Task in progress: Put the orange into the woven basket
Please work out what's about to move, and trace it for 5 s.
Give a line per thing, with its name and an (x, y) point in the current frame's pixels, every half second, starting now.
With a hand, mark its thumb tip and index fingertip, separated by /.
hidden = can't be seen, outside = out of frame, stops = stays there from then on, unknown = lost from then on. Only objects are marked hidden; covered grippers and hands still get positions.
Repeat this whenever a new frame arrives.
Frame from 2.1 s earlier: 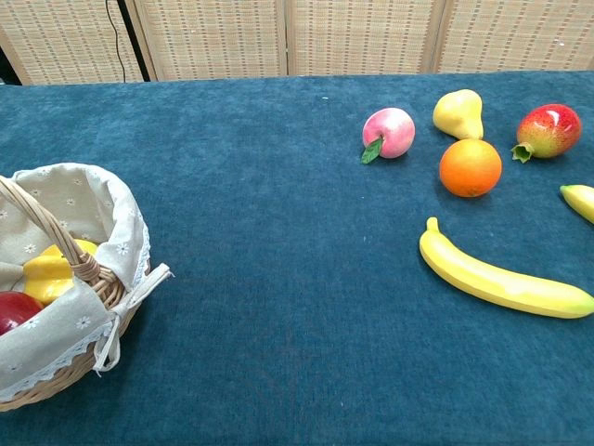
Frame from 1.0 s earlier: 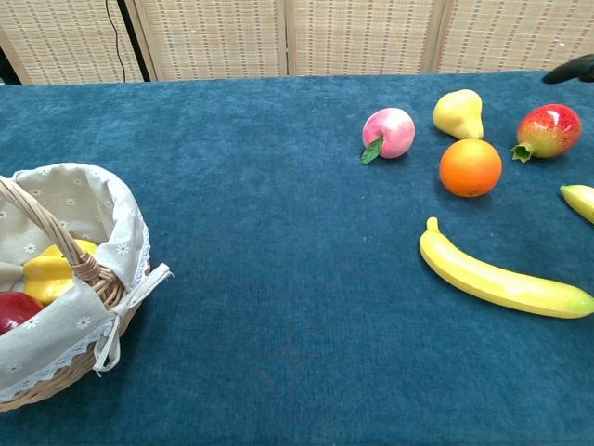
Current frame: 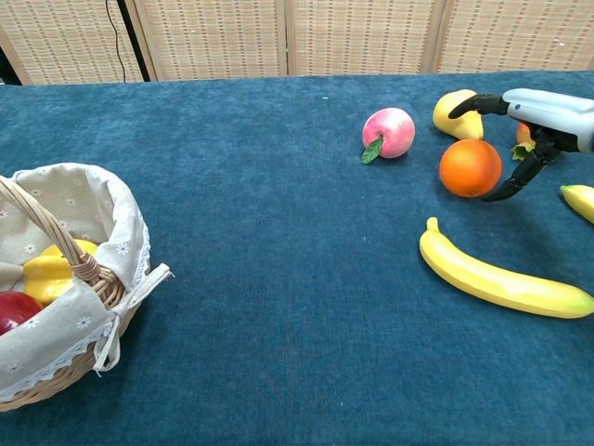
orange: (471, 168) (471, 168) (482, 177) (490, 153) (417, 122) (311, 148) (256, 156) (218, 165) (198, 181) (178, 178) (162, 173)
right robot hand: (484, 199)/(450, 116) (487, 203)/(455, 134) (501, 203)/(483, 149) (506, 184)/(493, 123) (435, 159)/(421, 84) (335, 179)/(315, 112) (279, 181)/(261, 126) (239, 190)/(227, 138) (225, 196)/(213, 146) (222, 151)/(206, 98) (248, 84)/(221, 23)

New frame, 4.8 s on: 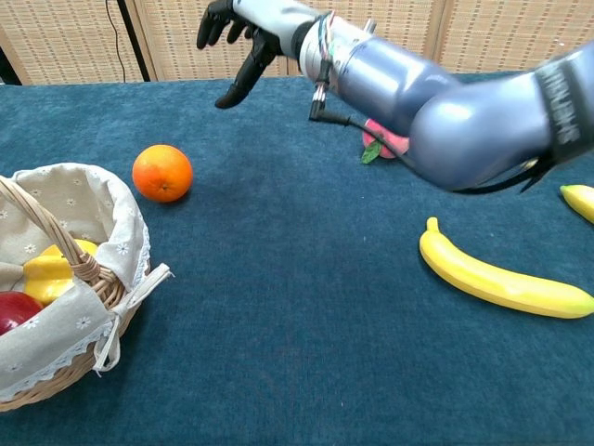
left robot hand: outside outside outside outside outside outside outside outside (37, 147)/(117, 75) (102, 157)/(179, 85) (114, 176)/(192, 108)
right robot hand: (218, 105)/(200, 46) (327, 66)/(287, 1) (524, 81)/(470, 7) outside outside outside outside outside outside outside outside

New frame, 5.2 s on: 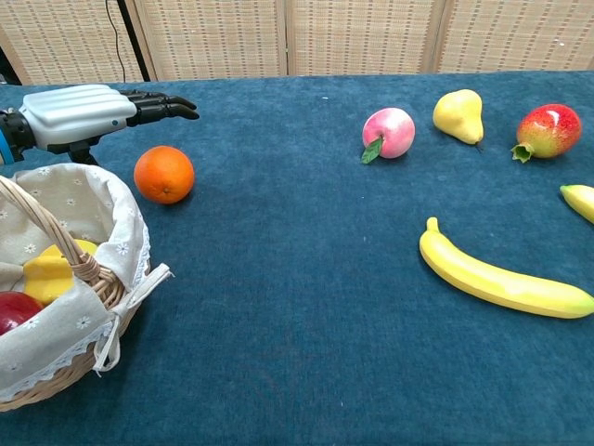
orange: (164, 175) (164, 175) (164, 175) (165, 175) (166, 167) (141, 128) (81, 56) (109, 38) (99, 50) (48, 76) (10, 99)
left robot hand: (119, 184)/(197, 117) (118, 191)/(194, 127) (125, 202)/(191, 141) (143, 197)/(195, 139) (144, 188)/(182, 147) (121, 153)/(157, 106) (65, 88)/(97, 31) (95, 79)/(123, 0) (82, 99)/(127, 9) (31, 127)/(85, 41) (0, 146)/(43, 63)

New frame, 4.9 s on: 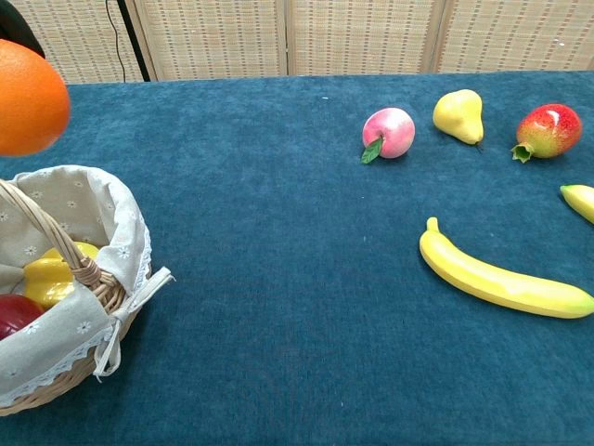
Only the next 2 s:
orange: (9, 97) (11, 107) (70, 185) (47, 301) (48, 306)
left robot hand: (0, 144)/(43, 61) (0, 153)/(46, 71) (0, 139)/(58, 39) (0, 116)/(44, 20) outside

